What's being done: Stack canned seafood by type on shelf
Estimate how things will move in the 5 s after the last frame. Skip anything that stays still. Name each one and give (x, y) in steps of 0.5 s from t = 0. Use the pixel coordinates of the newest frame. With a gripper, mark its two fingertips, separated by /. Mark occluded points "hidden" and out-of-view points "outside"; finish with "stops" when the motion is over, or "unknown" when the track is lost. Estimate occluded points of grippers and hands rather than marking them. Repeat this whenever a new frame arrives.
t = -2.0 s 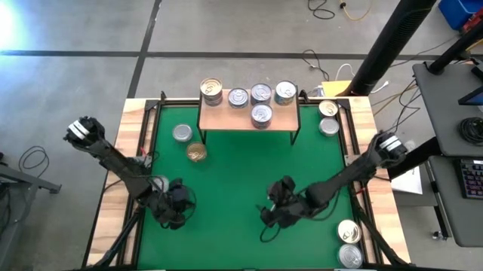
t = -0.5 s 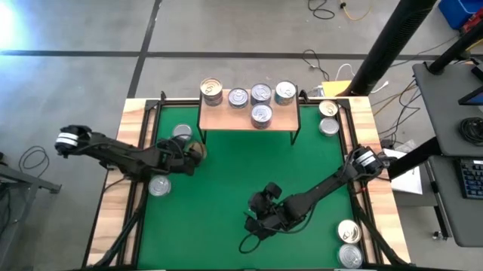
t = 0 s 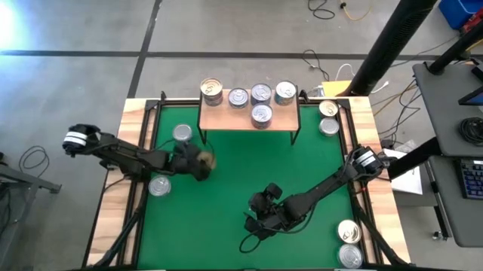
gold-lidded can: (205, 161) (208, 188) (210, 204) (212, 204) (213, 203) (214, 203) (216, 206) (216, 215) (216, 214) (216, 210) (218, 205)
robot's left gripper: (199, 156)/(205, 161) (203, 186)/(206, 195) (190, 208)/(190, 218) (200, 196)/(202, 205) (201, 187)/(203, 194) (203, 201)/(205, 208) (206, 198)/(207, 205) (197, 204)/(198, 212) (204, 211)/(205, 219) (209, 207)/(210, 214) (209, 207)/(210, 214)
robot's right gripper: (245, 213)/(255, 196) (242, 211)/(253, 194) (232, 196)/(243, 181) (223, 203)/(232, 186) (230, 220)/(235, 200) (228, 195)/(239, 179) (227, 210)/(236, 192) (229, 227)/(235, 206) (214, 227)/(220, 207) (210, 219)/(216, 200) (210, 215)/(217, 197)

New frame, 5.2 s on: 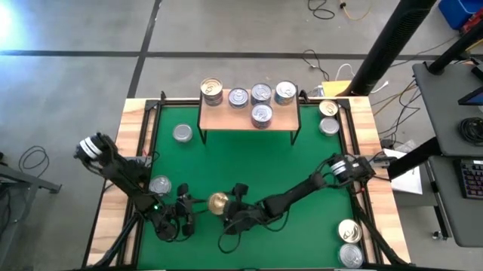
gold-lidded can: (219, 203) (245, 182) (262, 158) (279, 134) (293, 115) (293, 116) (288, 118) (284, 118) (282, 118) (277, 121) (277, 117)
robot's left gripper: (207, 202)/(208, 210) (205, 195)/(206, 202) (220, 177)/(221, 182) (230, 158)/(231, 165) (233, 143)/(234, 155) (235, 105)/(239, 117) (266, 103)/(264, 115) (272, 100)/(271, 111) (272, 104)/(268, 116) (275, 106)/(273, 117) (277, 111)/(275, 118)
robot's right gripper: (216, 215)/(221, 196) (240, 190)/(248, 171) (273, 147)/(284, 130) (287, 126)/(300, 112) (288, 123)/(300, 108) (288, 123)/(299, 108) (282, 126)/(293, 111) (278, 126)/(288, 111) (275, 131)/(285, 115) (276, 131)/(285, 115) (276, 126)/(286, 110)

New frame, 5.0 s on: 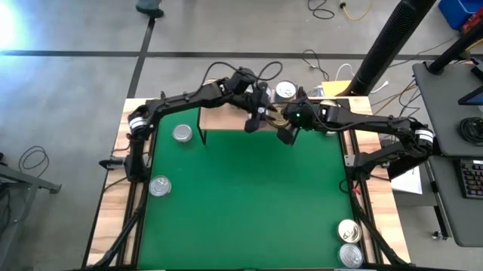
silver can with red label: (257, 116) (255, 116) (252, 116) (249, 116) stops
robot's left gripper: (277, 111)/(275, 118) (281, 113)/(281, 114) (280, 114)/(280, 114) (278, 116)/(278, 116) (273, 116)/(273, 116) (279, 118)/(279, 118) (278, 109)/(278, 109) (255, 131)/(255, 131) (255, 137)/(255, 137) (239, 127)/(239, 127) (229, 121)/(229, 121)
robot's right gripper: (276, 126)/(286, 110) (275, 128)/(285, 112) (276, 128)/(285, 112) (275, 127)/(284, 111) (279, 129)/(288, 113) (284, 125)/(294, 108) (279, 120)/(290, 104) (280, 118)/(291, 102) (286, 114)/(299, 99) (286, 109)/(299, 93) (283, 109)/(296, 93)

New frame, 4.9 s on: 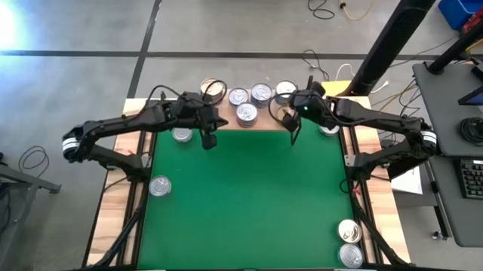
silver can with red label: (247, 115) (247, 115) (249, 116) (251, 116) (255, 115) (257, 115) stops
robot's left gripper: (228, 122)/(228, 122) (232, 120)/(232, 120) (235, 117)/(235, 117) (239, 120)/(239, 120) (244, 117)/(244, 117) (246, 116)/(246, 116) (249, 114)/(249, 114) (245, 117)/(245, 117) (235, 118)/(235, 118) (229, 132)/(229, 132) (226, 154)/(226, 154)
robot's right gripper: (283, 109)/(296, 92) (291, 105)/(305, 87) (307, 105)/(323, 89) (305, 107)/(320, 91) (299, 113)/(313, 98) (299, 114)/(313, 98) (283, 119)/(295, 103) (263, 116)/(273, 99) (261, 114)/(271, 97) (259, 110)/(270, 91) (252, 136)/(258, 113)

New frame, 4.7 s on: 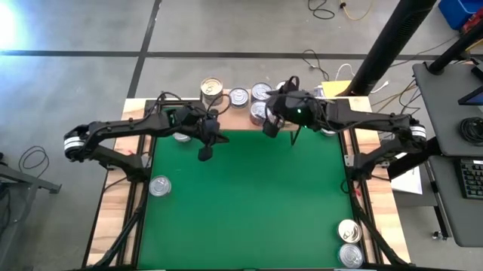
silver pull-tab can: (159, 186) (159, 186) (159, 186) hidden hidden hidden hidden (221, 200) (226, 202) (231, 204) (236, 207)
robot's left gripper: (229, 140)/(229, 140) (221, 166)/(221, 166) (202, 190)/(202, 190) (176, 189)/(176, 189) (157, 182)/(157, 182) (158, 184)/(158, 184) (211, 203)/(211, 203) (198, 200)/(198, 200) (207, 199)/(207, 200) (216, 198)/(215, 210) (228, 202)/(227, 216)
robot's right gripper: (255, 113)/(265, 93) (250, 150)/(255, 127) (239, 193)/(241, 170) (235, 204)/(236, 179) (244, 184)/(250, 161) (245, 182)/(251, 159) (246, 186)/(252, 163) (258, 216)/(263, 194) (253, 229)/(255, 207) (252, 222)/(256, 202) (238, 217)/(243, 197)

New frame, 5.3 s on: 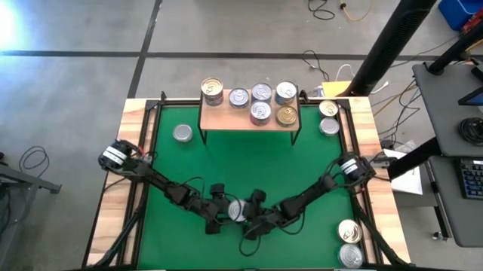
silver pull-tab can: (239, 210) (239, 210) (244, 197) (264, 163) (282, 129) (288, 115) stops
robot's left gripper: (233, 204)/(232, 218) (235, 204)/(233, 218) (229, 195)/(227, 210) (231, 196)/(224, 210) (230, 170)/(226, 183) (233, 148)/(230, 163) (256, 122)/(253, 137) (284, 118)/(278, 130) (294, 117)/(292, 125) (293, 116)/(291, 122) (294, 109)/(293, 116)
robot's right gripper: (233, 217)/(238, 198) (232, 214)/(238, 196) (238, 213)/(242, 195) (257, 175)/(261, 156) (280, 136)/(287, 118) (284, 123)/(291, 105) stops

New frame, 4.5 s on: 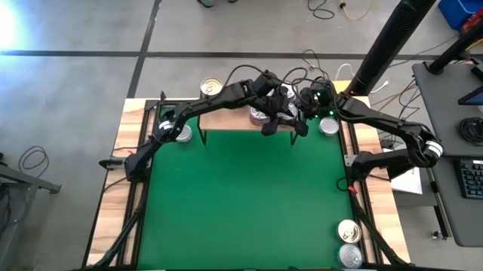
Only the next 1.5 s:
robot's left gripper: (293, 116)/(291, 122) (294, 109)/(293, 116) (290, 100)/(289, 100) (290, 109)/(290, 109)

